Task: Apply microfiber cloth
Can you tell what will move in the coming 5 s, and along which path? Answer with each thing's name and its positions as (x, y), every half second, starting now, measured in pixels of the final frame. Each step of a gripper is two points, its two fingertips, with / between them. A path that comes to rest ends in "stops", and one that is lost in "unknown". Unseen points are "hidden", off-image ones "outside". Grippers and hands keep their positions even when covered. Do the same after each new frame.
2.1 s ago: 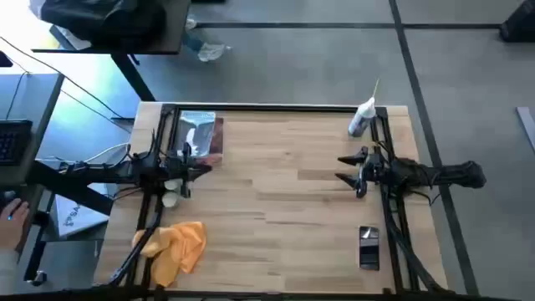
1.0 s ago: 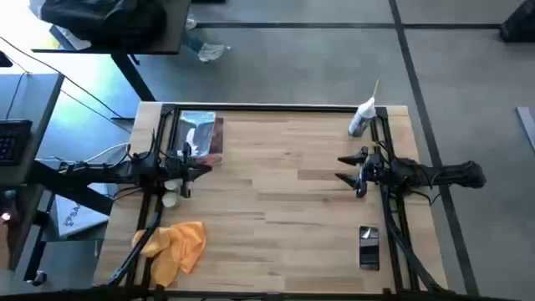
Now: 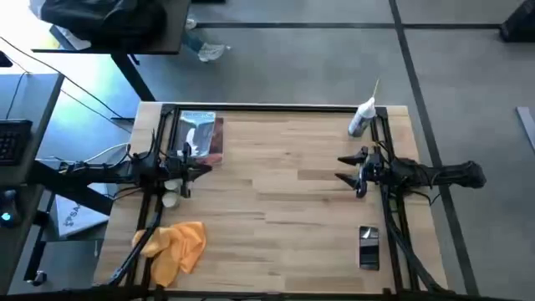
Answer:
pink smartphone: (369, 247) (369, 247) (369, 247) (369, 247) (369, 247) (369, 247) (369, 247) (369, 247) (360, 242) (327, 220) (326, 219)
left gripper: (212, 167)/(212, 169) (211, 166)/(211, 168) (207, 164)/(207, 166) (222, 166)/(222, 168) (241, 172)/(241, 175) (261, 181)/(261, 183) (276, 188)/(276, 190) (279, 193)/(279, 195) (279, 196)/(279, 197) (280, 202)/(280, 204) (288, 210)/(288, 214)
right gripper: (338, 159)/(335, 174) (337, 159)/(335, 175) (338, 160)/(336, 175) (336, 158)/(334, 171) (337, 175)/(334, 187) (341, 200)/(337, 211) (346, 223)/(346, 232) (356, 234)/(375, 242) (350, 234)/(370, 238) (318, 214)/(338, 221) (318, 211)/(336, 221)

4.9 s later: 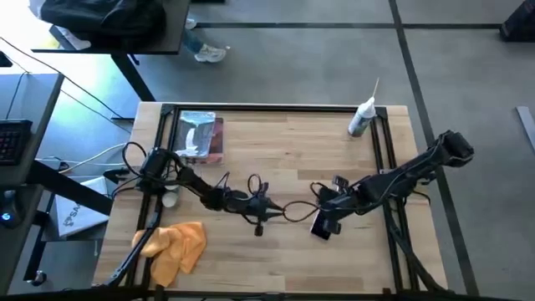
pink smartphone: (326, 219) (326, 219) (326, 219) (324, 219) (319, 218) (313, 217) (306, 214) (314, 197) (299, 188) (293, 177) (291, 170)
left gripper: (284, 210)/(283, 214) (305, 209)/(304, 214) (303, 209)/(302, 215) (302, 210)/(301, 216) (302, 210)/(301, 216) (302, 210)/(301, 216) (290, 205)/(289, 211) (279, 193)/(278, 199) (275, 186)/(275, 191) (277, 165)/(276, 177) (283, 159)/(282, 174)
right gripper: (317, 212)/(337, 220) (325, 203)/(334, 227) (335, 217)/(336, 233) (328, 216)/(322, 230) (320, 215)/(315, 226) (312, 214)/(308, 223) (305, 212)/(302, 220) (320, 196)/(318, 199) (303, 190)/(300, 192) (297, 178)/(293, 180) (293, 171)/(289, 173)

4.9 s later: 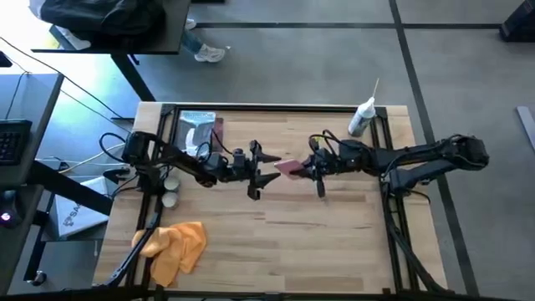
pink smartphone: (291, 170) (291, 170) (291, 170) (290, 169) (283, 168) (266, 164) (253, 165) stops
left gripper: (282, 159)/(281, 174) (287, 161)/(286, 176) (285, 155)/(285, 170) (288, 158)/(289, 166) (282, 158)/(284, 162) (263, 155)/(266, 158) (249, 156)/(252, 158) stops
right gripper: (293, 171)/(289, 173) (293, 171)/(289, 174) (293, 171)/(289, 173) (293, 172)/(289, 172) (302, 164)/(299, 165) (324, 140)/(326, 148) (346, 115)/(354, 131) (354, 103)/(369, 115) (357, 107)/(375, 115) (359, 109)/(377, 115) (362, 111)/(378, 116)

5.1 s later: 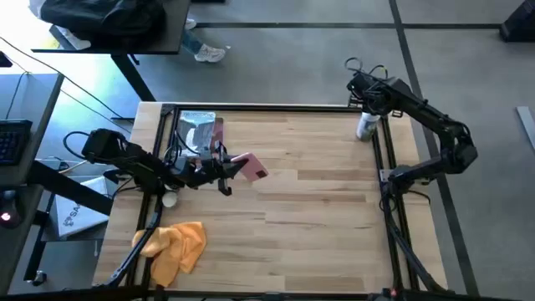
pink smartphone: (250, 166) (250, 159) (250, 152) (251, 147) (252, 146) (253, 144) (248, 147) (251, 150) (255, 148) (259, 153) (261, 154)
white spray bottle: (369, 121) (346, 152) (324, 182) (309, 200) (306, 200) (303, 199) (302, 196) (303, 194) (303, 194) (302, 196) (299, 199)
left gripper: (246, 157)/(249, 159) (247, 150)/(251, 151) (248, 142)/(252, 143) (249, 137)/(254, 137) (250, 135)/(256, 136) (252, 133)/(257, 134) (247, 136)/(253, 137) (250, 139)/(256, 140) (254, 136)/(260, 137) (258, 141)/(264, 142) (261, 142)/(266, 144)
right gripper: (363, 111)/(379, 116) (343, 141)/(357, 149) (323, 171)/(335, 182) (309, 189)/(320, 202) (304, 188)/(315, 202) (298, 188)/(310, 201) (298, 185)/(310, 198) (300, 181)/(316, 193) (303, 182)/(310, 198) (304, 185)/(306, 202) (304, 183)/(304, 203)

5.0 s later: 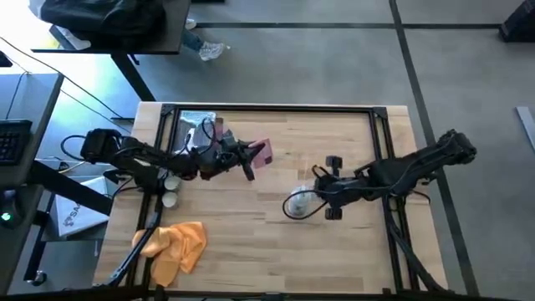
pink smartphone: (261, 154) (287, 141) (298, 134) (299, 135) (298, 135) (296, 135) stops
left gripper: (261, 142)/(266, 144) (288, 131)/(293, 134) (301, 125)/(305, 126) (302, 127)/(306, 130) (301, 126)/(305, 128) stops
right gripper: (304, 183)/(304, 203) (302, 180)/(303, 198) (299, 179)/(301, 197) (297, 178)/(301, 195) stops

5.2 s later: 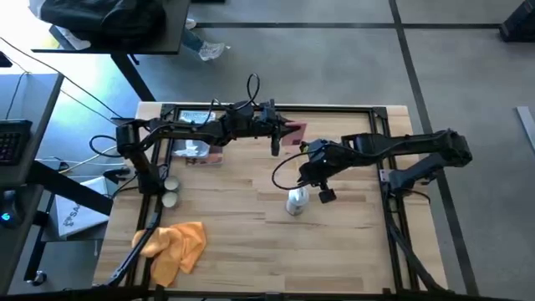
pink smartphone: (293, 135) (293, 135) (293, 136) (291, 137) (289, 142) (293, 148) (295, 149) (292, 136) (287, 143) (282, 137) (277, 131)
left gripper: (298, 125)/(301, 127) (298, 125)/(301, 127) (297, 126)/(301, 128) (295, 126)/(299, 128) (290, 129)/(294, 131) (294, 136)/(299, 138) (295, 137)/(300, 138) (289, 124)/(294, 125) (289, 132)/(293, 134) (285, 130)/(289, 132) (281, 128)/(285, 130)

